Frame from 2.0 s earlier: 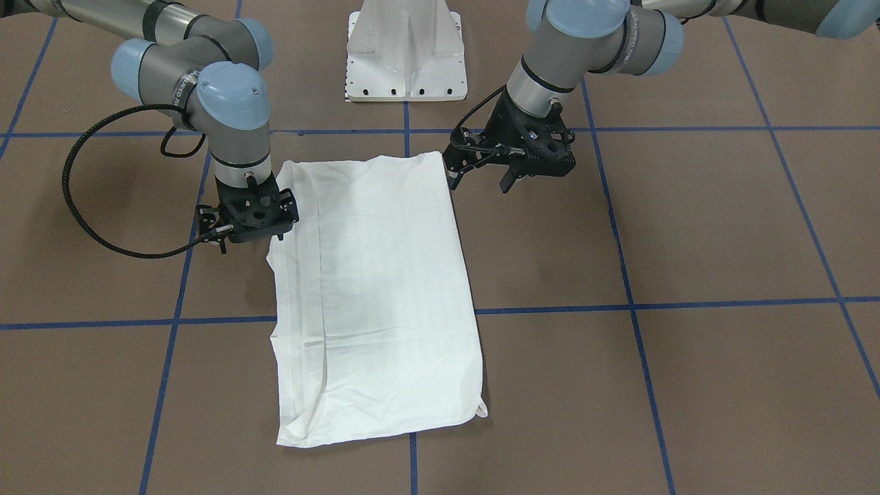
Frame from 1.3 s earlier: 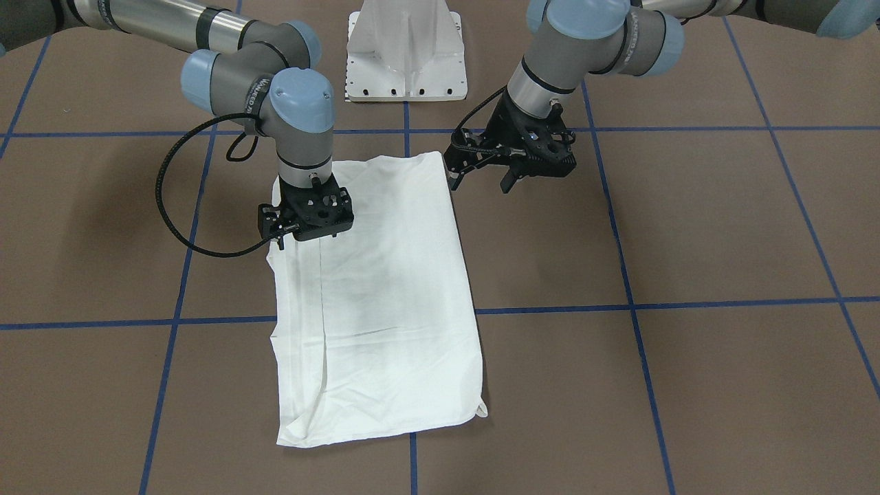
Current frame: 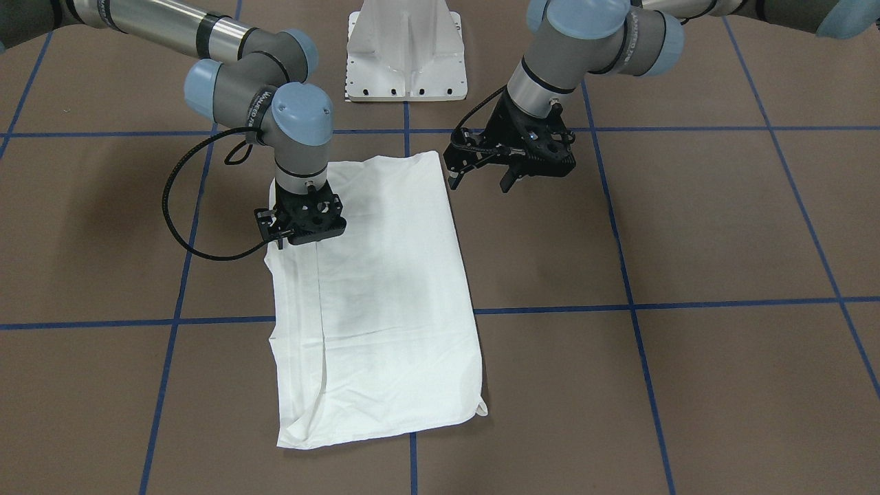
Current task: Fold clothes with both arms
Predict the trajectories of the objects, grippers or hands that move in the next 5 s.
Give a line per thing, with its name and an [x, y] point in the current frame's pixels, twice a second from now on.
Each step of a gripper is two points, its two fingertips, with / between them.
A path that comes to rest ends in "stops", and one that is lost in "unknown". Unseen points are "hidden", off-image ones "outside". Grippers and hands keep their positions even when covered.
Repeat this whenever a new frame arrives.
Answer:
robot's left gripper: [500, 190]/[453, 187] [500, 190]/[453, 187] [499, 189]/[451, 186] [498, 189]/[450, 185] [496, 188]/[449, 184] [486, 176]/[440, 173] [457, 146]/[416, 150] [452, 148]/[415, 156] [440, 157]/[409, 164] [438, 160]/[411, 166] [435, 161]/[412, 166]
robot's right gripper: [316, 238]/[279, 246] [310, 241]/[278, 248] [303, 244]/[270, 251] [289, 247]/[255, 254] [259, 250]/[221, 257] [280, 223]/[227, 236] [294, 193]/[239, 206] [295, 182]/[241, 193] stops

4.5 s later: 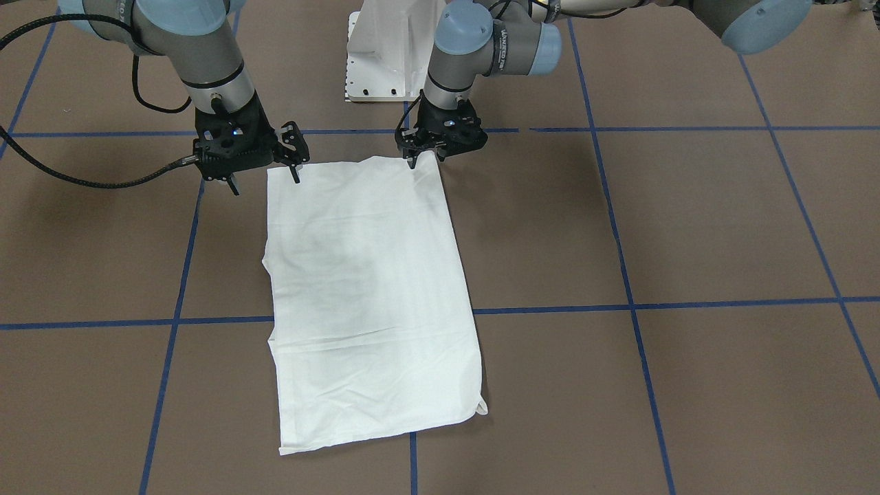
robot's left gripper: [438, 160]/[411, 166] [435, 161]/[412, 166] [430, 162]/[415, 165] [425, 163]/[423, 163] [429, 159]/[428, 159] stops
robot's right gripper: [295, 181]/[241, 192] [294, 181]/[240, 192] [293, 181]/[239, 192] [296, 181]/[242, 190] [323, 170]/[272, 169] [349, 157]/[306, 145] [340, 171]/[302, 151] [334, 178]/[297, 157] stops

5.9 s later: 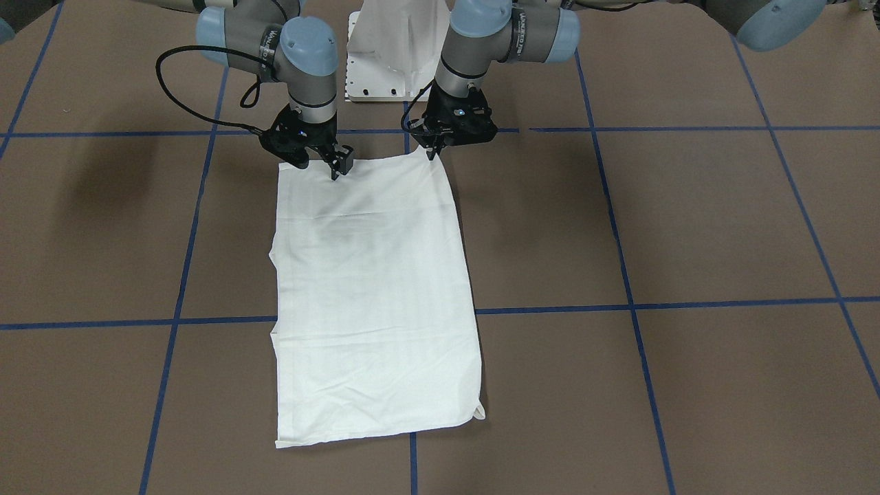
white garment: [373, 301] [372, 299] [370, 298] [375, 282] [385, 252] [395, 230] [400, 232] [406, 233] [408, 246] [409, 263] [411, 268]
robot's left gripper: [432, 158]/[430, 158] [432, 158]/[431, 159] [432, 159]/[430, 159] [432, 158]/[430, 158] [434, 135]/[433, 135] [447, 75]/[446, 75] [446, 73]/[444, 73] [460, 126]/[458, 126] [467, 207]/[466, 207] [482, 264]/[480, 265] [488, 288]/[487, 289]
robot's right gripper: [334, 178]/[302, 159] [331, 174]/[316, 166] [327, 173]/[322, 171] [329, 169]/[329, 169] [337, 142]/[336, 141] [345, 95]/[344, 95] [349, 109]/[349, 109] [349, 158]/[348, 158] [353, 222]/[352, 222] [367, 267]/[366, 267] [361, 280]/[360, 280]

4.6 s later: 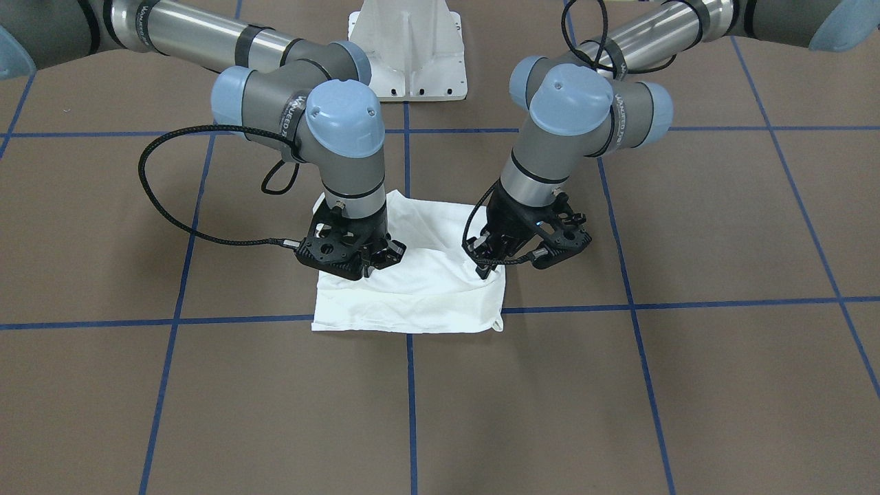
robot's left gripper: [483, 273]/[482, 273] [489, 289]/[488, 290] [492, 294]/[490, 295] [539, 302]/[506, 320] [565, 294]/[523, 314] [590, 281]/[546, 296] [594, 280]/[551, 294] stops
robot's right gripper: [367, 272]/[366, 272] [360, 281]/[359, 281] [365, 286]/[356, 283] [384, 290]/[338, 275] [405, 257]/[355, 249] [421, 210]/[375, 215] [409, 203]/[381, 211] [412, 196]/[386, 206] [412, 192]/[391, 201] [405, 199]/[393, 204] [403, 203]/[391, 208]

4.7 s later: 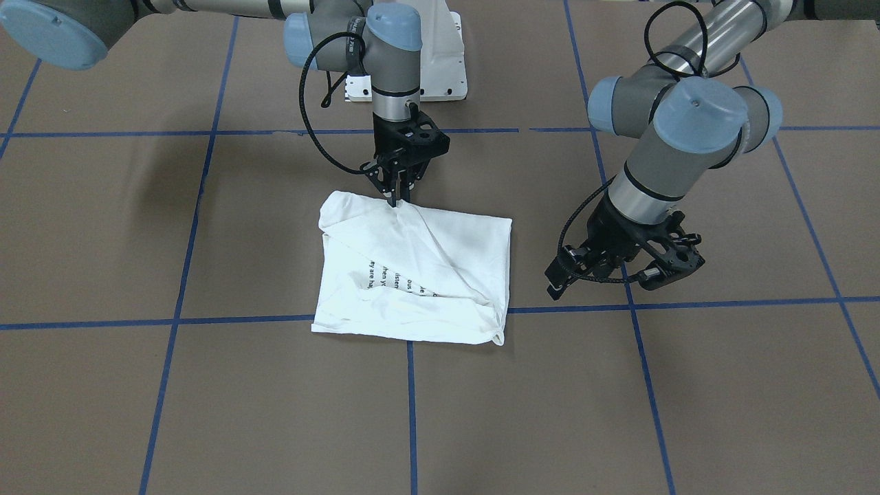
robot's left gripper: [596, 280]/[553, 295] [596, 281]/[554, 295] [595, 281]/[552, 295] [589, 280]/[545, 294] [585, 281]/[542, 295] [586, 282]/[542, 296] [593, 281]/[548, 292] [707, 267]/[654, 266] outside/[839, 231] outside outside
robot's right gripper: [404, 202]/[392, 206] [399, 205]/[395, 206] [397, 211]/[397, 211] [362, 255]/[362, 255] [316, 321]/[316, 321] [319, 335]/[301, 339] [297, 343]/[239, 357] [125, 369]/[53, 386] outside outside outside

